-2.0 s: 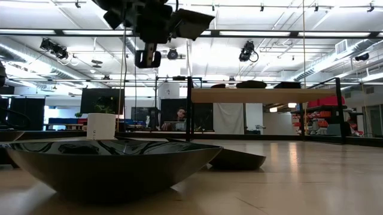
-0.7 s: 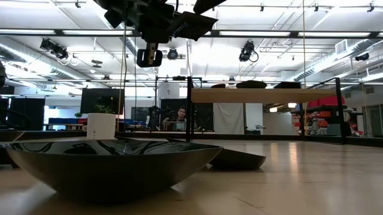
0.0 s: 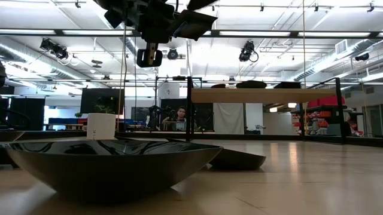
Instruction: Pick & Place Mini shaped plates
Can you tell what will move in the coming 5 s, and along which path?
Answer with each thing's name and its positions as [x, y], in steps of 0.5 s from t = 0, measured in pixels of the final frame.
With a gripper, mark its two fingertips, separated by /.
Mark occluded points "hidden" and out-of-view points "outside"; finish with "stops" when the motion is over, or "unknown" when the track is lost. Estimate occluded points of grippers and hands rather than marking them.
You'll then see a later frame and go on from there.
black square mini dish: [195, 24] [195, 24] [205, 24] [215, 23] [287, 18] [285, 68] [284, 81] [287, 84] stops
robot's left gripper: [183, 34]/[183, 33] [183, 35]/[183, 33] [183, 37]/[184, 35] [188, 43]/[190, 31] [204, 23]/[205, 10] [214, 14]/[215, 2] [212, 22]/[214, 12] [209, 27]/[211, 18] [207, 29]/[209, 20] [196, 22]/[198, 13] [111, 71]/[115, 65]
robot's right gripper: [197, 8]/[191, 11] [199, 16]/[196, 17] [200, 19]/[200, 19] [217, 6]/[217, 6] [286, 9]/[286, 9] [287, 64]/[287, 64] [285, 77]/[284, 77] [294, 74]/[290, 73] [275, 70]/[275, 70] [242, 37]/[242, 37] [226, 26]/[226, 26]

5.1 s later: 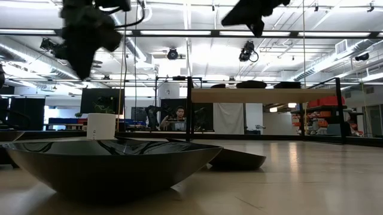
black oval mini bowl: [4, 137] [4, 137] [4, 137] [4, 137] [45, 139] [111, 139] [111, 139] [111, 139] [112, 139] [113, 139] [136, 90]
robot's left gripper: [87, 80]/[92, 76] outside/[2, 118] [11, 136]/[11, 136] [2, 140]/[2, 140] [69, 136]/[69, 136] [108, 81]/[108, 81] [64, 45]/[64, 44] [63, 38]/[63, 38] [69, 37]/[69, 37] [69, 37]/[69, 36] [72, 37]/[72, 36]
robot's right gripper: [223, 24]/[223, 24] outside outside outside outside outside [154, 11]/[155, 13] [140, 103]/[156, 116] [136, 124]/[150, 134] [135, 134]/[143, 140] [137, 131]/[138, 131]

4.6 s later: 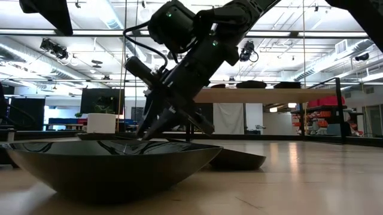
black oval mini bowl: [114, 139] [142, 78] [197, 45] [252, 59] [250, 79] [251, 84] stops
robot's left gripper: [69, 37]/[69, 36] [72, 37]/[72, 36] [82, 36]/[82, 35] [95, 35]/[95, 35] [98, 34]/[99, 33] [99, 33]/[100, 33] [104, 33]/[105, 32] [103, 36]/[104, 35] [85, 30]/[85, 29] outside/[3, 40] outside
robot's right gripper: [137, 135]/[143, 140] [139, 117]/[139, 118] [223, 25]/[223, 26] [266, 55]/[266, 55] [258, 74]/[258, 74] [255, 74]/[261, 76] [224, 33]/[230, 40] [221, 4]/[225, 17] [364, 40]/[354, 56] outside [380, 81]/[368, 94]

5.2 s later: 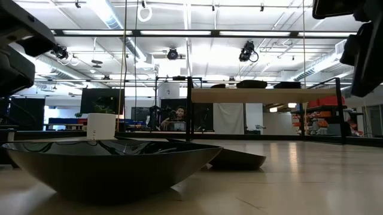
black square mini dish: [4, 155] [12, 133] [197, 12] [217, 12] [237, 13] [249, 11] [261, 10] [273, 8] [292, 35] [291, 61] [286, 77]
robot's left gripper: outside outside/[2, 154] [163, 29]/[164, 28] [214, 5]/[215, 3] [215, 22]/[216, 21] [216, 23]/[218, 21] [221, 22]/[224, 18] [224, 34]/[231, 20] [222, 18]/[229, 3] stops
robot's right gripper: [369, 82]/[358, 94] [370, 77]/[358, 89] outside outside outside [259, 5]/[256, 4] [263, 1]/[263, 1] outside [312, 14]/[312, 14] [283, 60]/[283, 60] [286, 78]/[286, 78]

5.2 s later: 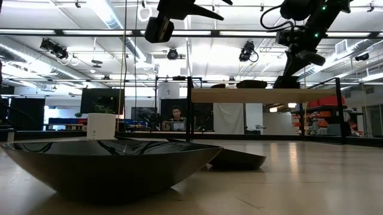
black oval mini bowl: [112, 168] [112, 168] [112, 168] [112, 168] [112, 168] [112, 168] [112, 168] [112, 168] [112, 168] [118, 166] [146, 92]
robot's left gripper: [223, 19]/[230, 5] [223, 19]/[230, 5] [223, 20]/[230, 6] [223, 22]/[230, 8] [223, 21]/[230, 8] [223, 21]/[230, 7] [114, 6]/outside [60, 73]/[64, 41] [63, 131]/[71, 105] [79, 179]/[90, 158] [97, 131]/[98, 130]
robot's right gripper: [285, 79]/[284, 78] [288, 79]/[286, 76] [290, 75]/[291, 73] [300, 82]/[301, 82] [302, 89]/[302, 89] [306, 72]/[306, 72] [292, 37]/[292, 37] [317, 57]/[317, 57] [306, 43]/[306, 43] [300, 40]/[300, 41] [300, 41]/[300, 42]

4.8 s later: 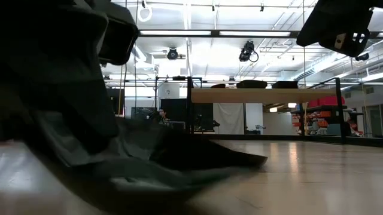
black oval mini bowl: [127, 162] [180, 17] [239, 9] [235, 40] [235, 39] [235, 39] [281, 66] [265, 55] [253, 70] [252, 81] [252, 83]
robot's left gripper: [102, 152]/[106, 143] [152, 50]/[152, 49] [228, 21]/[228, 20] [216, 45]/[217, 45] [216, 45]/[217, 44] [217, 45]/[220, 42] [215, 48]/[229, 30] [200, 39]/[213, 19] [199, 40]/[212, 20] stops
robot's right gripper: [300, 41]/[300, 42] [298, 2]/[298, 4] outside [264, 11]/[274, 33] [252, 29]/[257, 36] [254, 39]/[255, 39] [284, 66]/[284, 66] [278, 45]/[278, 45] [263, 71]/[263, 71] [260, 79]/[263, 81] [256, 49]/[261, 55]

